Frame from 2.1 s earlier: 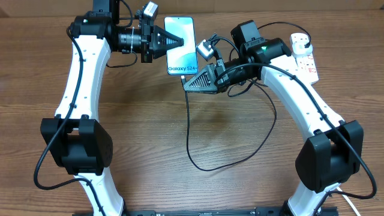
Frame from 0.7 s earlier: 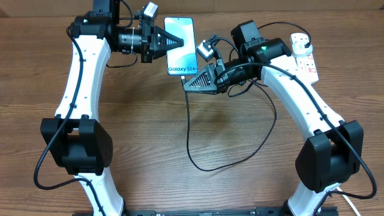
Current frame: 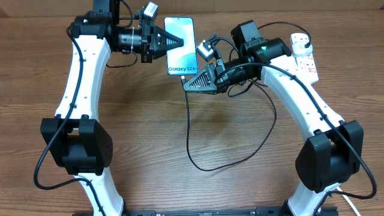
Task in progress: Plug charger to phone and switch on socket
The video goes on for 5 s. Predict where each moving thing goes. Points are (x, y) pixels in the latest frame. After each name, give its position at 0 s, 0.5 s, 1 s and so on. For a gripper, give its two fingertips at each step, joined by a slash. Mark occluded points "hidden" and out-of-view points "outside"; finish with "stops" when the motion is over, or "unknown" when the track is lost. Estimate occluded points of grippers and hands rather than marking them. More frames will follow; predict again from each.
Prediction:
Galaxy S24+ phone: (181, 46) (181, 46) (181, 46) (179, 44) (176, 43) (172, 43) (169, 42) (163, 41) (150, 40) (136, 49) (133, 53)
charger cable plug: (184, 81) (183, 81) (184, 80) (182, 79) (179, 77) (176, 76) (171, 75) (172, 76) (180, 79) (205, 90) (218, 106)
robot's left gripper: (182, 43)/(182, 43) (182, 43)/(182, 43) (182, 43)/(182, 43) (181, 43)/(181, 43) (177, 41)/(177, 41) (175, 42)/(175, 42) (172, 41)/(172, 41) (171, 42)/(171, 41) (158, 40)/(158, 39) (135, 51)/(135, 51) (134, 54)/(134, 54)
robot's right gripper: (186, 90)/(186, 90) (186, 88)/(186, 88) (187, 87)/(187, 87) (187, 86)/(187, 86) (182, 83)/(182, 83) (180, 80)/(180, 80) (172, 80)/(172, 80) (172, 78)/(172, 78) (178, 80)/(178, 80) (208, 92)/(208, 92) (220, 112)/(220, 112)

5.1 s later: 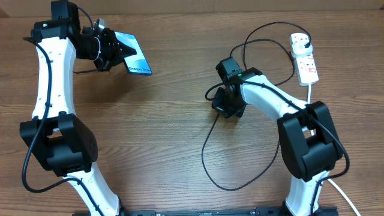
Galaxy S24+ phone: (133, 53) (133, 53) (133, 53) (133, 53) (133, 54) (133, 55) (134, 55) (149, 46) (160, 48) (171, 50) (173, 48)
charger cable plug: (220, 109) (222, 111) (227, 114) (231, 115) (231, 113) (230, 112) (228, 111) (200, 91) (192, 91) (183, 91) (179, 86)
robot's left gripper: (134, 54)/(134, 54) (134, 54)/(134, 54) (134, 54)/(134, 54) (135, 53)/(135, 53) (135, 55)/(135, 55) (135, 56)/(135, 56) (137, 54)/(137, 54) (152, 44)/(152, 44) (177, 51)/(177, 51) (177, 49)/(177, 49) (177, 47)/(177, 47)
robot's right gripper: (221, 113)/(221, 113) (218, 112)/(224, 114) (223, 117)/(231, 120) (233, 119)/(241, 122) (230, 115)/(235, 118) (229, 114)/(232, 116) (228, 113)/(228, 113) (201, 95)/(201, 95) (185, 109)/(185, 109) (183, 98)/(183, 98) (180, 92)/(180, 92)

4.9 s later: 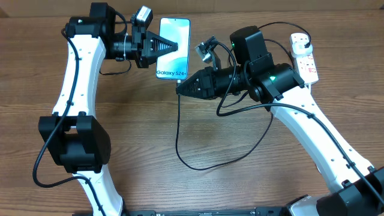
charger cable plug: (179, 86) (178, 85) (177, 84) (173, 84) (170, 83) stops
robot's right gripper: (180, 92)/(180, 92) (178, 91)/(178, 91) (177, 90)/(177, 90) (172, 90)/(172, 90) stops

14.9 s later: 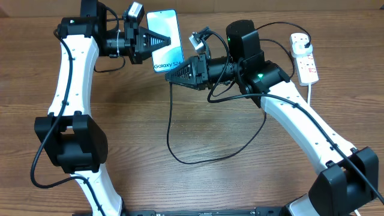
Galaxy S24+ phone: (165, 41) (164, 41) (164, 41) (165, 42) (167, 43) (168, 44) (168, 44) (168, 45) (168, 45) (169, 48) (159, 51)
charger cable plug: (170, 77) (169, 77) (169, 76) (169, 77) (171, 78) (172, 79) (172, 79) (171, 79) (172, 80) (173, 83) (165, 85)
robot's left gripper: (170, 42)/(170, 42) (181, 47)/(181, 47) (167, 42)/(167, 42) (165, 42)/(165, 42) (172, 44)/(172, 44) (172, 44)/(172, 44) (173, 46)/(173, 46) (173, 46)/(173, 46) (172, 47)/(172, 47) (176, 47)/(176, 47) (160, 53)/(160, 52)
robot's right gripper: (169, 77)/(171, 79) (171, 72)/(175, 74) (172, 81)/(177, 87) (173, 84)/(177, 87) (173, 81)/(175, 82) (174, 82)/(174, 82) (173, 82)/(173, 82) (173, 82)/(173, 82) (173, 82)/(173, 82) (169, 75)/(177, 83) (173, 82)/(188, 94)

